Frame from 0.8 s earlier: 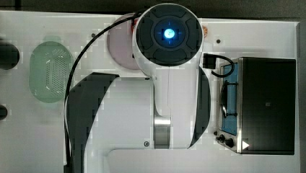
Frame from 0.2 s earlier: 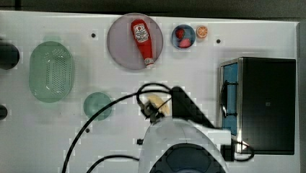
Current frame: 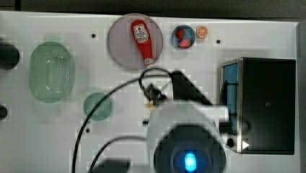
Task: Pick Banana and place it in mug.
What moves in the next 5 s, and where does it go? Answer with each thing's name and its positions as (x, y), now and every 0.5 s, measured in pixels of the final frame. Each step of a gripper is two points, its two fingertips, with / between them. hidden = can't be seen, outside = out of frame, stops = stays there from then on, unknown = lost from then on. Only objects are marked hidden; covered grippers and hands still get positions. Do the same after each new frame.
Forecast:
peeled yellow banana: (158, 105) (158, 105) hidden hidden hidden (164, 100) hidden hidden hidden hidden hidden
gripper: (181, 121)/(157, 96) (175, 120)/(155, 110) (173, 104)/(151, 100) (169, 110)/(150, 109) (167, 109)/(155, 107) (169, 106)/(160, 105) (172, 103)/(161, 101) (144, 114)/(133, 111) (98, 118)/(87, 114) (92, 117)/(82, 112) (97, 116)/(87, 109)

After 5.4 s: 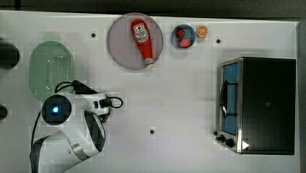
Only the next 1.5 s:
gripper: (101, 114)/(83, 103) (110, 111)/(92, 96) (154, 106)/(136, 79) (194, 127)/(179, 92)

